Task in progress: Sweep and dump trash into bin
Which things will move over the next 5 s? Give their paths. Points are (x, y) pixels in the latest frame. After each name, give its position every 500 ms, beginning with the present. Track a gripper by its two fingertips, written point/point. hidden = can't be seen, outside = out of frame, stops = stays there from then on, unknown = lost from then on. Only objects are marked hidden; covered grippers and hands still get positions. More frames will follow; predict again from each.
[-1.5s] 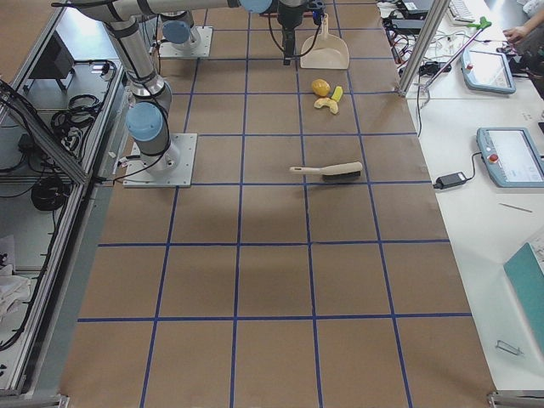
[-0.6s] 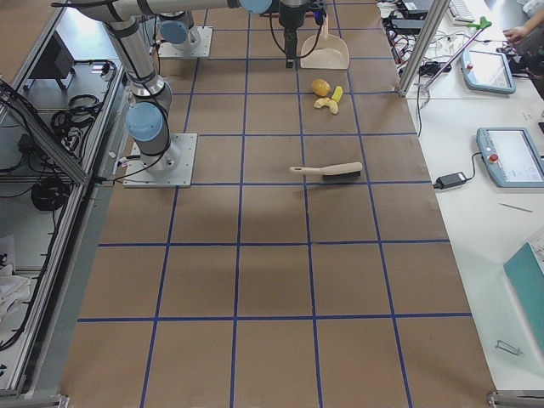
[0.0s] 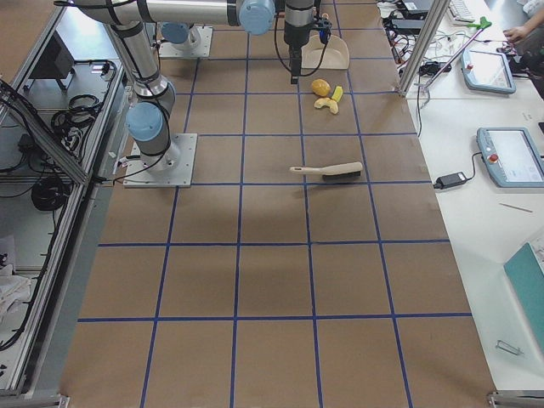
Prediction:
beige hand brush with black bristles: (332, 171) (332, 171) (332, 171) (332, 171) (332, 171) (332, 171) (333, 160) (335, 146) (334, 131) (325, 117) (317, 113)
robot's left gripper: outside/(294, 5) (304, 9)/(299, 19) (319, 10)/(306, 17) (326, 17)/(308, 19) (330, 23)/(313, 23) (332, 24)/(315, 25) (332, 26)/(316, 26) (329, 27)/(322, 27) stops
robot's right gripper: (293, 68)/(294, 84) (297, 102)/(300, 120) (304, 142)/(309, 161) (307, 158)/(315, 177) (304, 164)/(312, 180) (306, 170)/(310, 178) (308, 171)/(310, 176) (312, 153)/(314, 158) (311, 130)/(312, 134) (301, 115)/(302, 119) (294, 110)/(294, 114)

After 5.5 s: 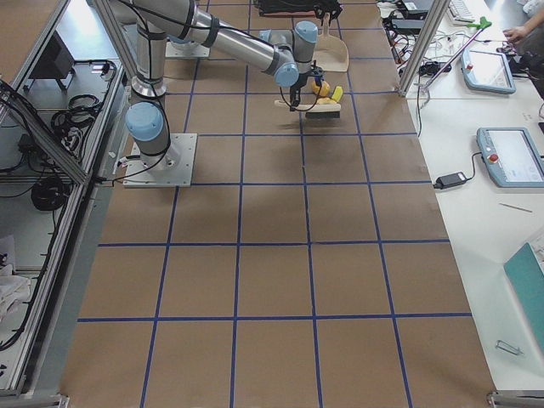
beige hand brush with black bristles: (313, 109) (312, 103) (311, 97) (309, 91) (309, 86) (309, 81) (308, 76) (307, 72) (306, 66) (304, 60) (310, 62)
round orange food piece: (320, 87) (319, 85) (318, 84) (317, 80) (316, 75) (314, 70) (310, 66) (307, 62) (307, 58) (308, 54) hidden
small croissant: (326, 103) (324, 98) (323, 94) hidden hidden hidden hidden hidden hidden (320, 62) (320, 62)
yellow sponge piece: (337, 94) (335, 90) (334, 87) (335, 84) (336, 82) (337, 80) stops
robot's right gripper: (292, 107)/(292, 111) (291, 101)/(291, 105) (291, 94)/(291, 98) (289, 89)/(288, 93) (289, 81)/(288, 85) (290, 78)/(289, 82) (287, 75)/(286, 79) (289, 67)/(288, 71) (288, 64)/(287, 68) (285, 55)/(284, 59) (283, 51)/(282, 55)

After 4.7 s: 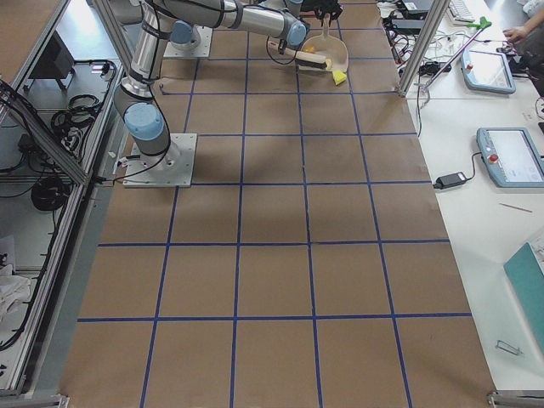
beige hand brush with black bristles: (303, 57) (314, 64) (324, 72) (328, 76) (326, 77) (325, 77) (317, 71) (309, 64) (309, 61) (316, 61) (324, 81)
small croissant: (320, 62) (320, 62) (320, 62) (320, 62) (320, 62) (320, 62) (320, 60) (320, 58) (321, 57) (321, 57) (322, 49)
yellow sponge piece: (339, 77) (339, 77) (339, 77) (339, 76) (338, 74) (337, 72) (337, 68) (337, 64) (337, 62) (337, 62) (338, 53)
robot's right gripper: (283, 50)/(282, 54) (285, 54)/(284, 57) (300, 70)/(301, 73) (313, 85)/(315, 89) (310, 84)/(311, 88) (303, 78)/(304, 81) (294, 68)/(293, 72) (289, 61)/(288, 65) (285, 55)/(284, 59) (291, 54)/(291, 58) (305, 72)/(305, 76)

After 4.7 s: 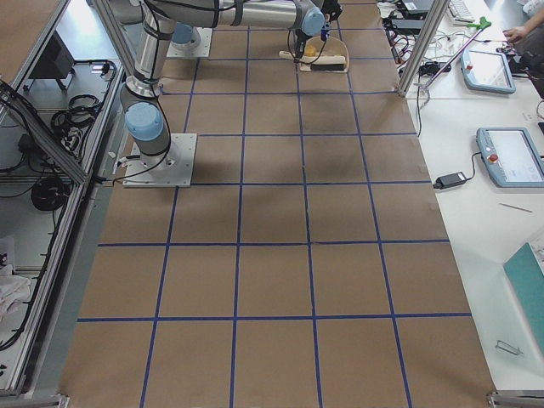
beige hand brush with black bristles: (318, 61) (328, 94) (339, 128) (346, 155) (342, 164) (338, 173) stops
beige dustpan: (325, 52) (326, 39) (327, 25) (327, 15) hidden hidden hidden hidden hidden hidden hidden
round orange food piece: (309, 51) (309, 38) (310, 25) (310, 15) hidden hidden hidden hidden hidden hidden hidden
small croissant: (321, 57) (323, 44) (324, 32) (326, 22) hidden hidden hidden hidden hidden hidden hidden
yellow sponge piece: (337, 62) (339, 47) (340, 33) (341, 21) hidden hidden hidden hidden hidden hidden hidden
robot's left gripper: (329, 29)/(322, 28) (330, 30)/(323, 31) (328, 21)/(322, 21) outside outside outside outside outside outside outside outside
robot's right gripper: (296, 58)/(296, 62) (312, 84)/(312, 88) (322, 123)/(322, 128) (319, 159)/(319, 164) (311, 169)/(311, 175) (312, 172)/(312, 178) (311, 170)/(311, 175) (312, 169)/(312, 176) (315, 159)/(317, 175) (313, 118)/(318, 136) (295, 71)/(301, 87)

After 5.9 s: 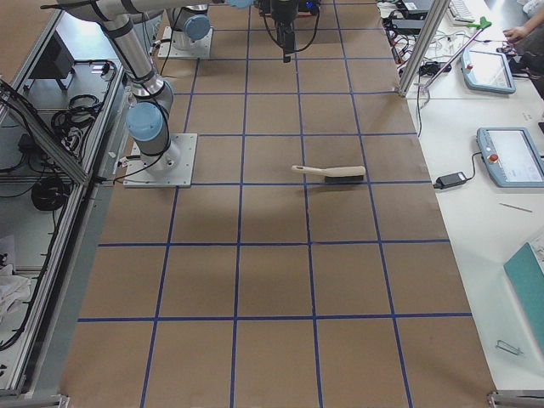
robot's left gripper: outside outside (329, 12)/(323, 12) (331, 25)/(325, 25) (331, 28)/(325, 28) (330, 28)/(324, 28) (330, 29)/(323, 28) (332, 26)/(320, 26) (333, 12)/(316, 13) outside outside
robot's right gripper: (281, 46)/(286, 62) (293, 56)/(299, 72) (299, 65)/(305, 81) (299, 67)/(305, 82) (299, 68)/(305, 83) (302, 68)/(308, 83) (298, 68)/(304, 83) (294, 61)/(301, 76) stops

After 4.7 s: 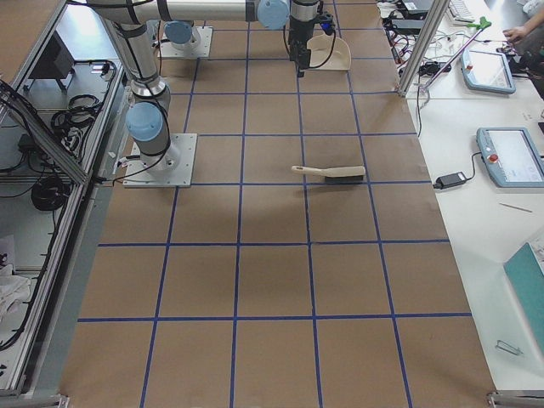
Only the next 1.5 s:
robot's left gripper: outside outside/(304, 4) outside outside

